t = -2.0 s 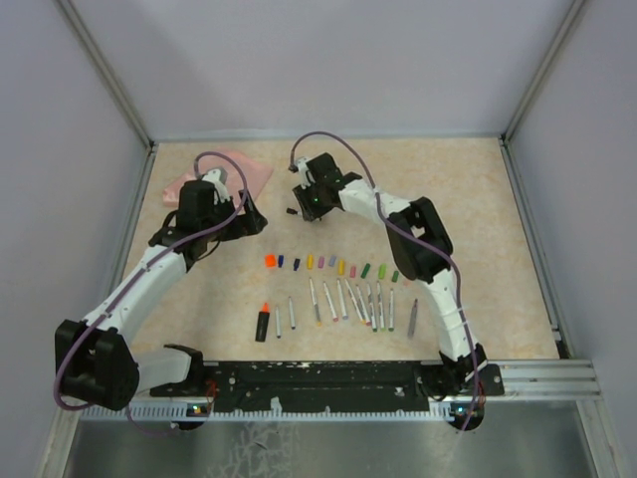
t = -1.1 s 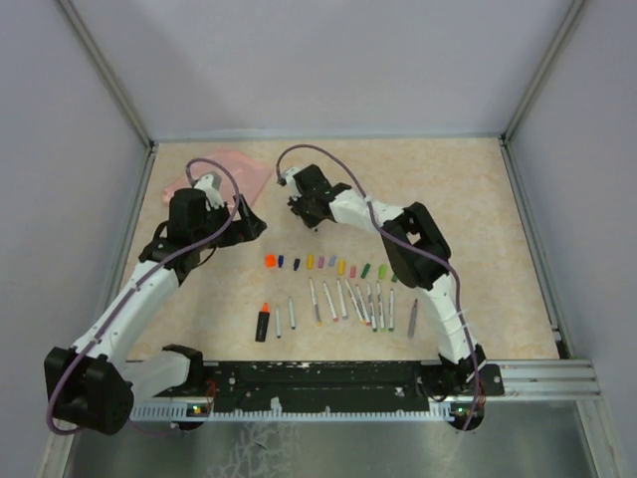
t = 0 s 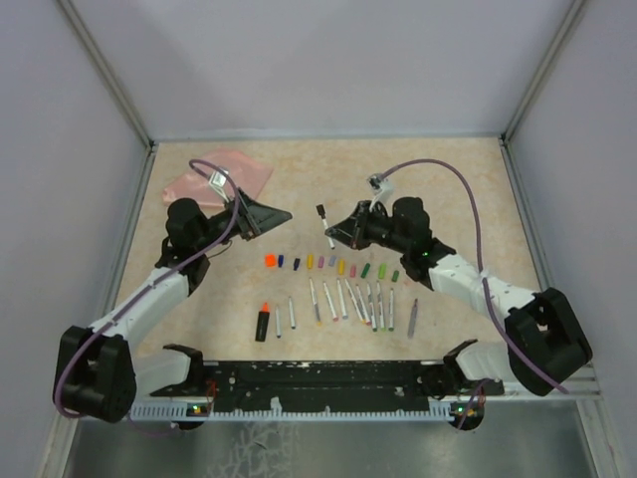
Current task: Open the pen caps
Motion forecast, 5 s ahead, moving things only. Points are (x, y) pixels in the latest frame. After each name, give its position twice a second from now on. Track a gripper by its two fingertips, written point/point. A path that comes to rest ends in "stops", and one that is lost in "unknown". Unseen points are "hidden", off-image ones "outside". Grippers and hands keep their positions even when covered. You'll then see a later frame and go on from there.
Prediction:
white pen body: (327, 232) (325, 237) (321, 237) (320, 238) (319, 239) (319, 240) (322, 242) (323, 246) (323, 250) (338, 256) (393, 290)
black pen cap: (320, 210) (318, 214) (315, 214) (314, 216) (314, 217) (316, 218) (320, 219) (309, 188) (297, 157) (286, 149) (283, 198)
robot's left gripper: (283, 220)/(291, 215) (297, 218)/(305, 214) (303, 214)/(312, 209) (312, 218)/(320, 213) (315, 218)/(321, 216) (318, 219)/(319, 218) (322, 219)/(323, 219) (323, 218)/(324, 218) (315, 176)/(317, 176) (288, 143)/(289, 143) (283, 208)/(284, 207)
robot's right gripper: (328, 230)/(329, 230) (324, 235)/(325, 235) (320, 236)/(321, 236) (319, 237)/(319, 237) (318, 237)/(319, 237) (318, 238)/(318, 238) (315, 238)/(320, 238) (315, 240)/(315, 240) (314, 237)/(314, 237) (329, 253)/(330, 253) (395, 286)/(395, 286)

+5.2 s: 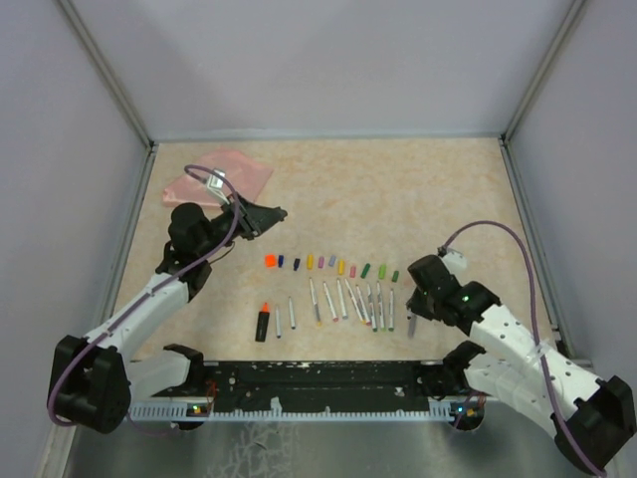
white pen body: (412, 305) (429, 316) stops
black pen cap: (283, 213) (283, 219) (284, 222) (284, 222) (286, 223) (289, 225) (331, 247) (380, 269) (418, 284) hidden hidden
robot's left gripper: (284, 213)/(285, 212) (285, 218)/(286, 218) (285, 221)/(286, 221) (285, 221)/(286, 221) (286, 222)/(288, 222) (290, 224)/(291, 224) (329, 243)/(330, 243) (382, 267)/(384, 268) (420, 285)/(422, 286) (432, 285)/(434, 287) (430, 283)/(432, 285)
robot's right gripper: (411, 303)/(412, 304) (438, 322)/(439, 323) (434, 319)/(437, 320) (431, 317)/(436, 320) (429, 315)/(437, 319) (428, 305)/(436, 309) (415, 277)/(433, 287) (431, 251)/(451, 266) (460, 236)/(473, 258) (469, 242)/(480, 265) (472, 241)/(482, 265)

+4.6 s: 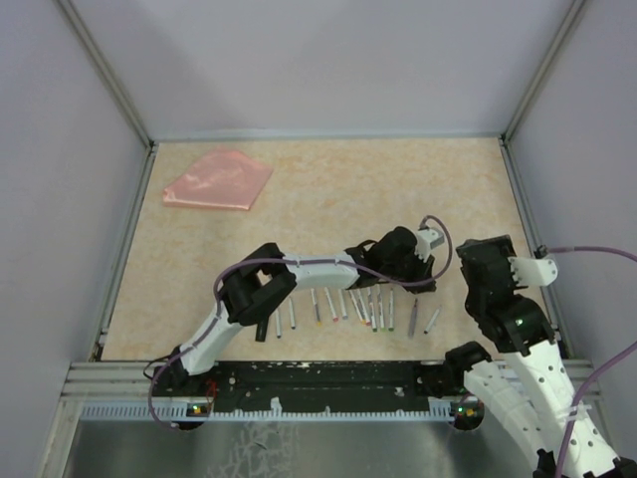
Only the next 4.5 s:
robot's left gripper: (432, 286)/(434, 288) (428, 283)/(430, 285) (428, 278)/(433, 283) (416, 256)/(424, 262) (341, 207)/(361, 215) (259, 193)/(290, 197) (235, 152)/(270, 156) (229, 155)/(264, 158) (229, 157)/(264, 160) (230, 162)/(265, 164)
robot's right gripper: (471, 241)/(481, 265) (472, 241)/(481, 265) (471, 241)/(480, 265) (471, 236)/(480, 260) (446, 217)/(463, 235) (394, 197)/(421, 203) (379, 156)/(409, 158) (382, 140)/(413, 146) (389, 141)/(421, 147) (392, 144)/(425, 150)

